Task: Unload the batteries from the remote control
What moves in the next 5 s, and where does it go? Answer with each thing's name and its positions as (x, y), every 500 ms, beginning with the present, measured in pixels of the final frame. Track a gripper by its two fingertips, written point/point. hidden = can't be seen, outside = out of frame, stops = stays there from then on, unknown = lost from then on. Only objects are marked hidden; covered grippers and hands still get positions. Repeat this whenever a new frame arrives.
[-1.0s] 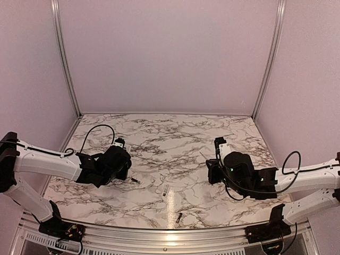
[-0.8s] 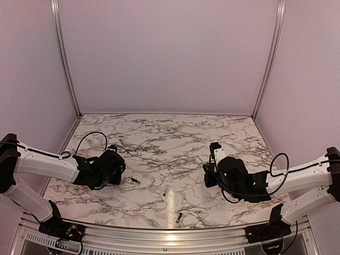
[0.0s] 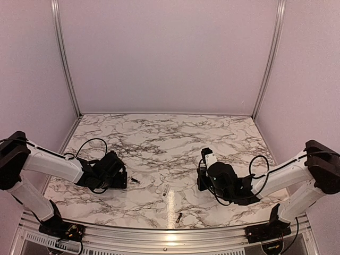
clear-handled screwdriver: (201, 172) (196, 178) (193, 180) (190, 181) stops
robot's left gripper: (106, 177)/(125, 179) (105, 169)/(126, 170) (106, 167)/(126, 170) (107, 167)/(126, 169) (106, 163)/(126, 165) (94, 143)/(115, 142) (68, 131)/(90, 126) (61, 138)/(81, 134) (59, 137)/(77, 133) (61, 137)/(79, 133) (62, 137)/(80, 134)
robot's right gripper: (198, 170)/(200, 169) (193, 175)/(195, 175) (188, 178)/(190, 177) (185, 179)/(189, 178) (178, 175)/(189, 171) (182, 143)/(203, 137) (231, 122)/(251, 125) (255, 136)/(275, 140) (256, 139)/(275, 142) (251, 142)/(269, 143) (247, 140)/(266, 140)

